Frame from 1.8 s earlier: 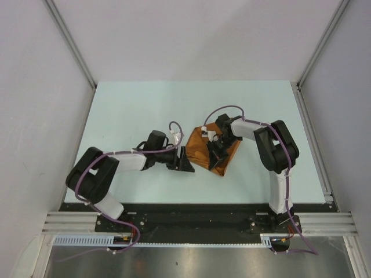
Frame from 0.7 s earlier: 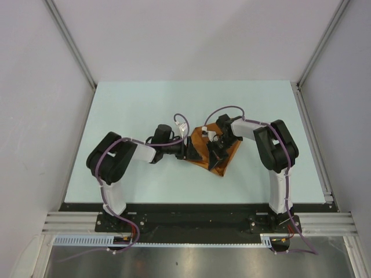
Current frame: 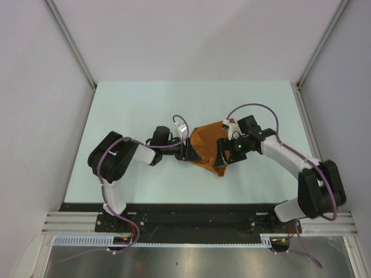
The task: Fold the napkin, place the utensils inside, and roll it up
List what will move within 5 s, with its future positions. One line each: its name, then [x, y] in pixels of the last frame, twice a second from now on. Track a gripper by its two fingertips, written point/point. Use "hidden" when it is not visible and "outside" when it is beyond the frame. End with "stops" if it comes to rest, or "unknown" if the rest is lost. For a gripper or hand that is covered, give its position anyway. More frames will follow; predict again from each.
robot's left gripper: [196, 157]/[202, 158] [196, 158]/[202, 158] [196, 158]/[202, 159] [196, 158]/[202, 159] [196, 157]/[202, 158] [195, 152]/[201, 153] [182, 157]/[190, 159] [182, 162]/[192, 165] [184, 162]/[192, 165] [185, 163]/[193, 164] [188, 164]/[194, 163]
robot's right gripper: [215, 166]/[227, 163] [214, 175]/[229, 172] [214, 173]/[225, 172] [217, 169]/[222, 170] [220, 169]/[220, 169] [220, 169]/[220, 170] [222, 169]/[223, 169] [224, 170]/[224, 170] [224, 170]/[224, 170] [221, 168]/[232, 171] [217, 161]/[231, 160]

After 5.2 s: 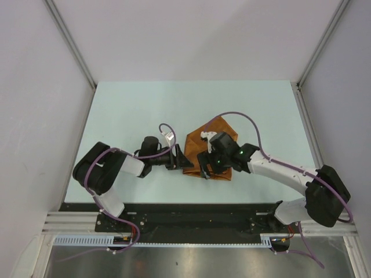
robot's left gripper: [187, 166]/[194, 165] [186, 171]/[190, 169] [190, 171]/[190, 171] [191, 167]/[191, 167] [190, 166]/[190, 166] [188, 168]/[190, 163] [176, 157]/[184, 154] [175, 160]/[183, 162] [184, 172]/[191, 175] [193, 162]/[200, 164] [194, 161]/[201, 163]
robot's right gripper: [202, 174]/[216, 167] [204, 170]/[218, 163] [197, 177]/[209, 165] [190, 180]/[199, 166] [199, 174]/[203, 168] [203, 172]/[203, 171] [198, 171]/[198, 171] stops

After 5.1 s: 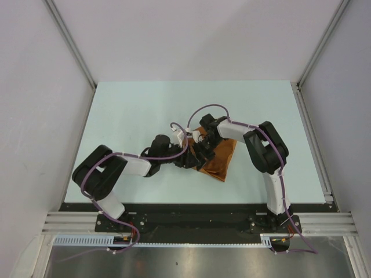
robot's left gripper: [194, 160]/[200, 162] [191, 162]/[197, 163] [190, 161]/[196, 162] [190, 161]/[196, 162] [190, 161]/[197, 162] [187, 155]/[196, 157] [177, 156]/[189, 158] [176, 156]/[186, 157] [185, 158]/[185, 158] stops
robot's right gripper: [198, 170]/[198, 170] [203, 169]/[209, 166] [209, 170]/[219, 162] [208, 170]/[215, 164] [210, 170]/[210, 170] [211, 165]/[211, 165] [212, 166]/[212, 166] [212, 165]/[212, 165] [212, 165]/[212, 165] [213, 152]/[219, 150] [205, 178]/[213, 175]

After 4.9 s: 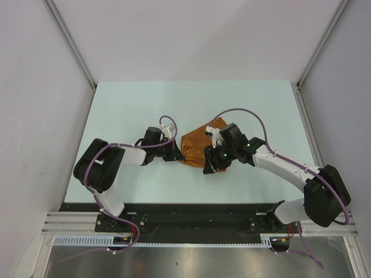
orange cloth napkin: [209, 145] [209, 145] [209, 145] [209, 145] [210, 145] [210, 144] [211, 144] [209, 145] [203, 153] stops
robot's left gripper: [185, 158]/[185, 158] [185, 158]/[185, 158] [185, 158]/[185, 158] [185, 158]/[185, 158] [185, 158]/[185, 158] [186, 159]/[186, 159] [185, 159]/[185, 159] [183, 160]/[186, 160] [169, 158]/[177, 153] [170, 147]/[180, 147] [179, 157]/[187, 161]
robot's right gripper: [204, 172]/[211, 168] [208, 173]/[216, 171] [213, 172]/[222, 171] [215, 172]/[224, 171] [199, 171]/[207, 163] [195, 173]/[202, 163] [194, 166]/[200, 159] [197, 164]/[197, 164] [193, 170]/[193, 170] [191, 171]/[191, 171] [192, 173]/[192, 173]

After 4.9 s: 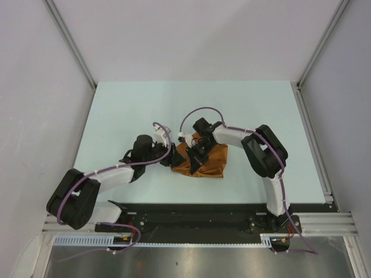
robot's left gripper: [178, 156]/[186, 159] [181, 164]/[188, 168] [179, 166]/[186, 170] [182, 169]/[182, 169] [183, 167]/[183, 167] [183, 166]/[183, 166] [183, 166]/[183, 166] [183, 166]/[183, 166] stops
robot's right gripper: [192, 173]/[192, 173] [192, 173]/[192, 173] [192, 173]/[192, 173] [192, 172]/[192, 172] [203, 162]/[208, 157] [206, 173]/[212, 165] [209, 176]/[213, 170] [210, 175]/[210, 175] [208, 175]/[208, 175] [207, 171]/[211, 170] [209, 171]/[215, 165]

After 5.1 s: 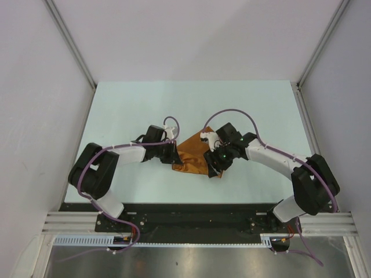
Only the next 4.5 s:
robot's right gripper: [209, 175]/[216, 170] [211, 175]/[217, 169] [211, 175]/[215, 172] [215, 171]/[216, 171] [214, 166]/[220, 164] [220, 175]/[232, 174] [214, 168]/[224, 169] [217, 167]/[226, 168] [201, 160]/[213, 151] [191, 174]/[197, 161]

